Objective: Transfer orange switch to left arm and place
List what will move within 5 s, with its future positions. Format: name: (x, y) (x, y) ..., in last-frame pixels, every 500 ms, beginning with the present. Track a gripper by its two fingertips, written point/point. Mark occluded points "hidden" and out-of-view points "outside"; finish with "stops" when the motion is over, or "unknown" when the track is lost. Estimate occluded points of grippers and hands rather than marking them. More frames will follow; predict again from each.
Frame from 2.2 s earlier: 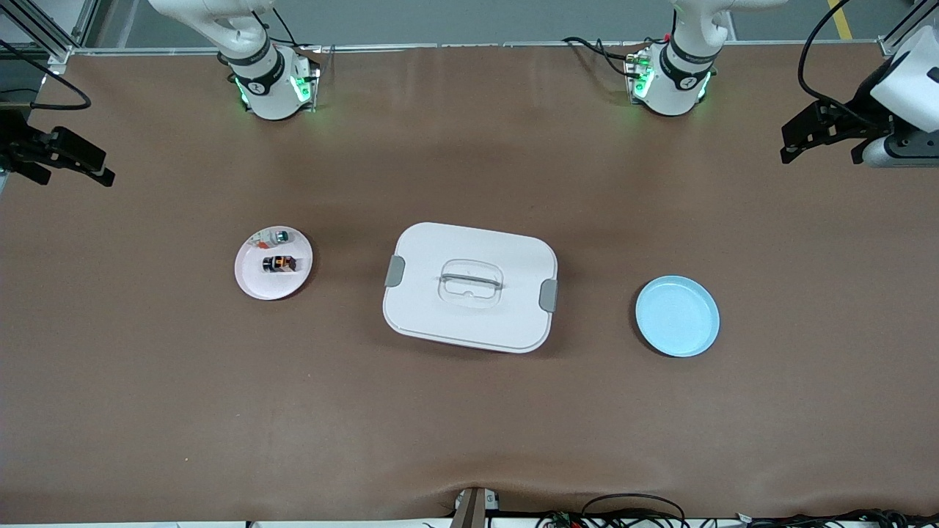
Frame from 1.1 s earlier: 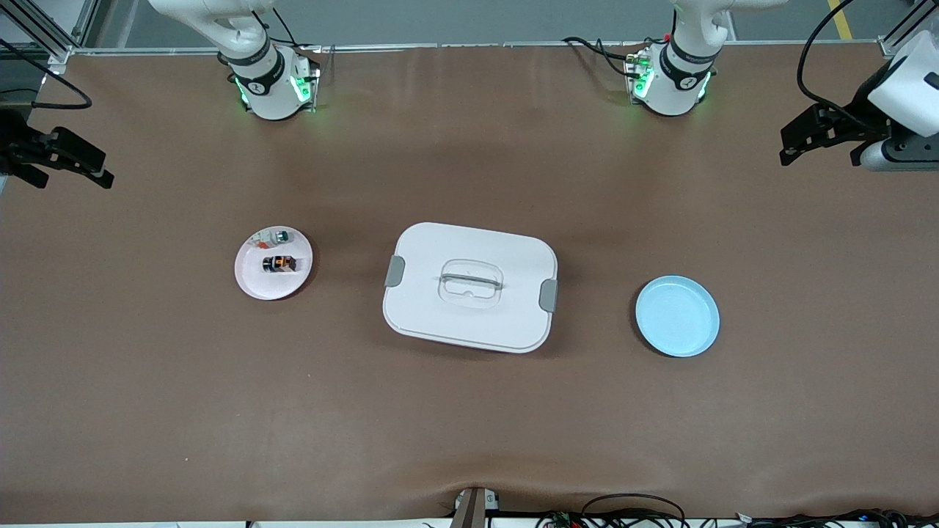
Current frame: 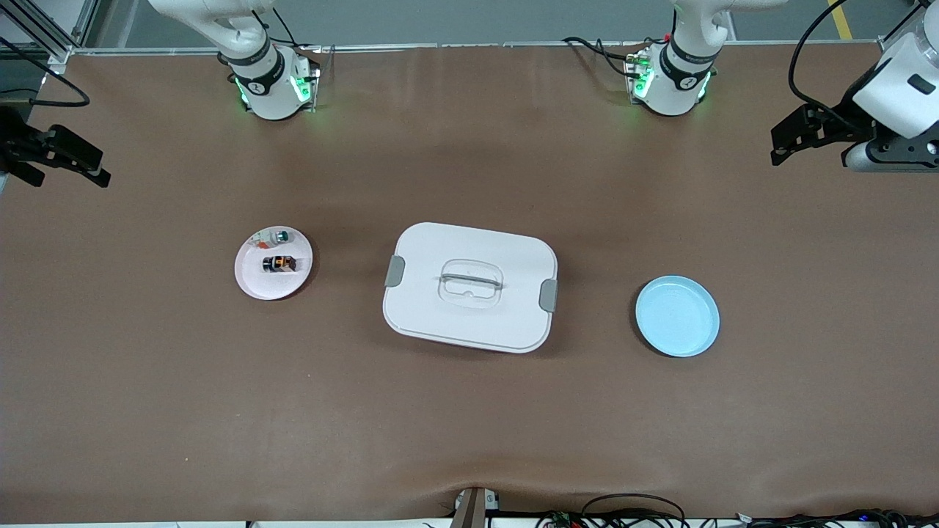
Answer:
robot's right gripper: (46, 182)/(107, 182) (72, 208)/(129, 208) (125, 232)/(175, 232) (172, 240)/(215, 243) (204, 247)/(245, 249) (228, 249)/(266, 251) (247, 259)/(285, 259) (257, 261)/(293, 260) (260, 262)/(296, 261) stops

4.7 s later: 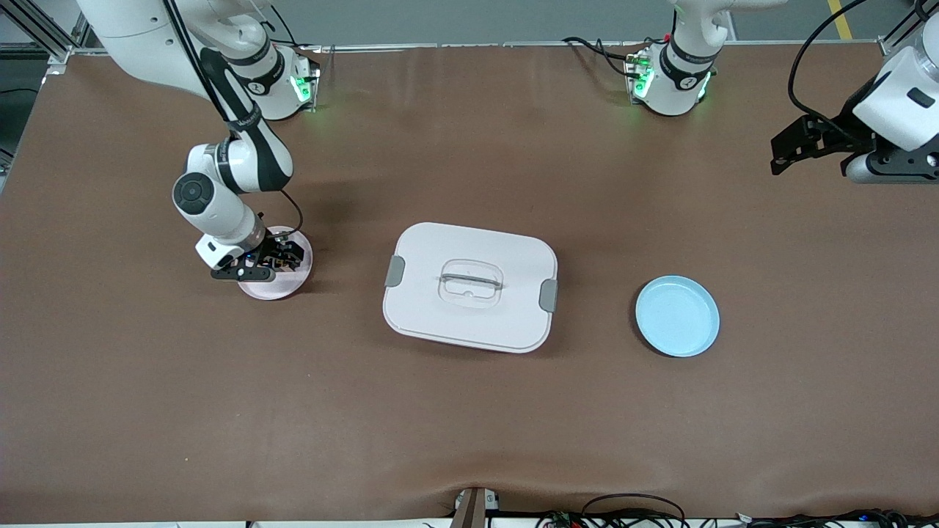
orange and black switch: (280, 264) (289, 259) (297, 254) (322, 250) (374, 243) (437, 241) (475, 240) (507, 240) (539, 239) (550, 237) (556, 235)
robot's left gripper: (775, 170)/(839, 171) (774, 169)/(838, 171) (772, 170)/(836, 172) (772, 171)/(836, 172) (765, 169)/(829, 172) (711, 155)/(771, 166) (665, 146)/(716, 167) (597, 164)/(643, 188) (585, 187)/(630, 209) (563, 208)/(605, 226) (544, 217)/(586, 233)
robot's right gripper: (262, 262)/(295, 263) (267, 262)/(293, 264) (270, 252)/(295, 258) (306, 236)/(331, 251) (360, 223)/(380, 245) (432, 215)/(446, 247) (491, 223)/(499, 260) (530, 228)/(532, 268) (552, 213)/(552, 255) (560, 214)/(557, 257) (569, 206)/(566, 249)

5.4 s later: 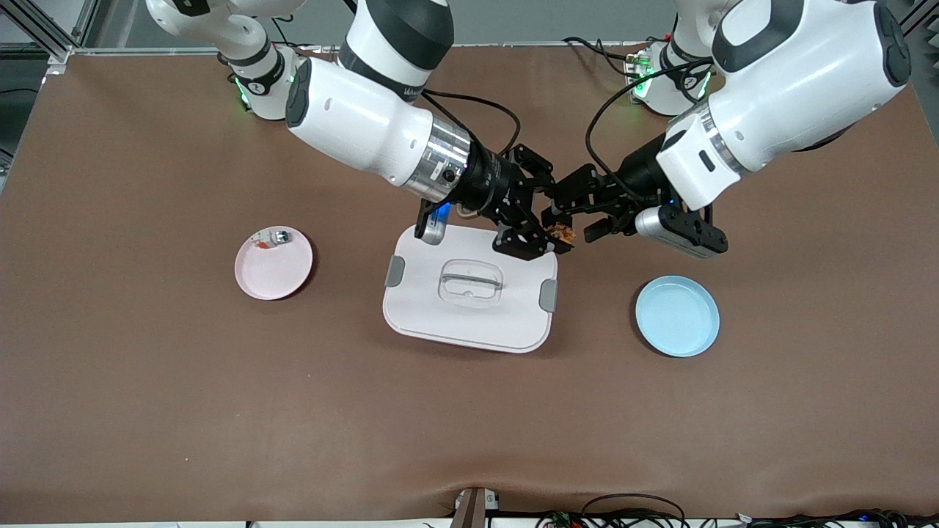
orange and black switch: (560, 233) (564, 232) (566, 231) (566, 230) (575, 230) (586, 230) (598, 232) (619, 235) (649, 241) hidden hidden
robot's left gripper: (544, 220)/(583, 235) (534, 223)/(558, 232) (537, 224)/(551, 230) (537, 224)/(552, 230) (551, 232)/(553, 233) (552, 232)/(552, 232) (557, 233)/(557, 233) (596, 235)/(596, 235) (643, 251)/(643, 251) (674, 271)/(674, 271) (692, 294)/(692, 294)
robot's right gripper: (572, 204)/(568, 248) (574, 203)/(570, 247) (578, 201)/(573, 245) (578, 201)/(574, 246) (572, 195)/(565, 255) (571, 196)/(565, 255) (553, 201)/(552, 258) (492, 208)/(508, 259) (421, 212)/(457, 245) (308, 238)/(356, 250) (191, 252)/(243, 248)

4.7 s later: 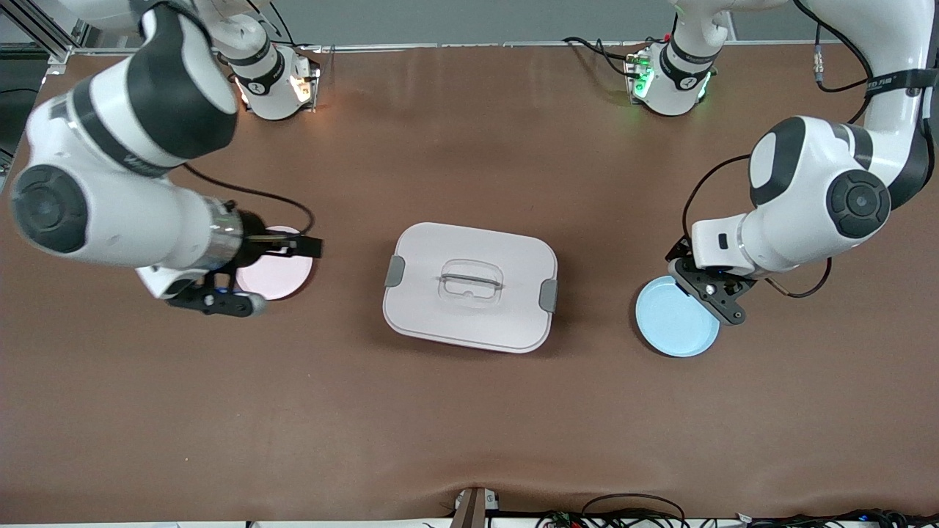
orange and black switch: hidden hidden (696, 309) (685, 314) (679, 314) stops
robot's left gripper: (681, 280)/(681, 280) (698, 300)/(698, 300) (697, 318)/(697, 319) (681, 322)/(682, 326) (673, 317)/(674, 322) (672, 314)/(675, 324) (670, 311)/(674, 326) (673, 300)/(682, 338) (689, 290)/(703, 331) (715, 270)/(743, 311) (737, 243)/(784, 274)
robot's right gripper: (265, 244)/(315, 249) (157, 251)/(211, 246) (113, 227)/(168, 226) (92, 208)/(149, 207) (86, 214)/(144, 215) (59, 208)/(121, 212) (51, 200)/(114, 204) (44, 198)/(108, 203) (42, 204)/(106, 209) (45, 208)/(107, 212) (59, 191)/(117, 193)

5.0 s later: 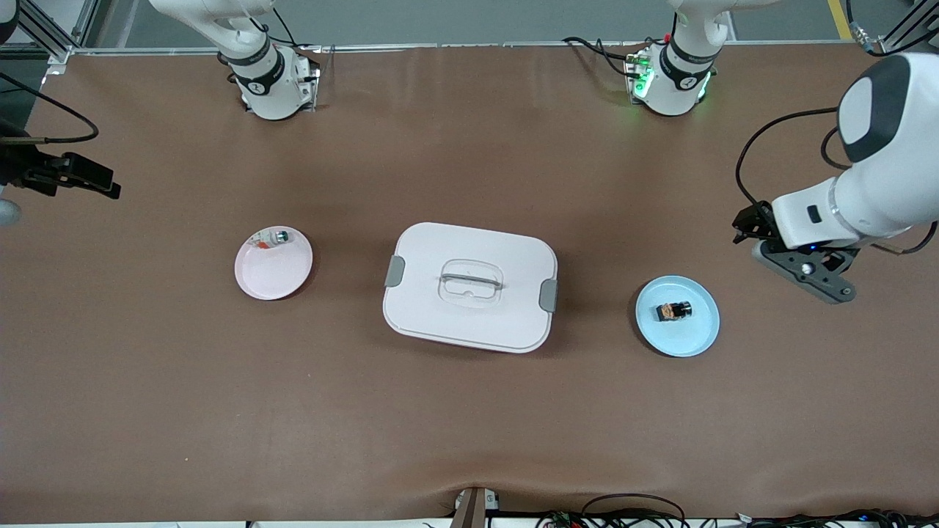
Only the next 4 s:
robot's left gripper: (738, 240)/(787, 270) (753, 225)/(812, 237) (770, 201)/(832, 205) (798, 193)/(862, 193) (779, 171)/(844, 169) (791, 158)/(857, 155) (790, 162)/(855, 160) (788, 165)/(852, 164) (785, 164)/(848, 164)
robot's right gripper: (59, 191)/(117, 193) (60, 190)/(119, 192) (63, 187)/(120, 189) (65, 181)/(122, 182) (65, 180)/(123, 181) (64, 179)/(125, 178) (62, 177)/(122, 175) (63, 171)/(123, 170) (60, 169)/(120, 168)

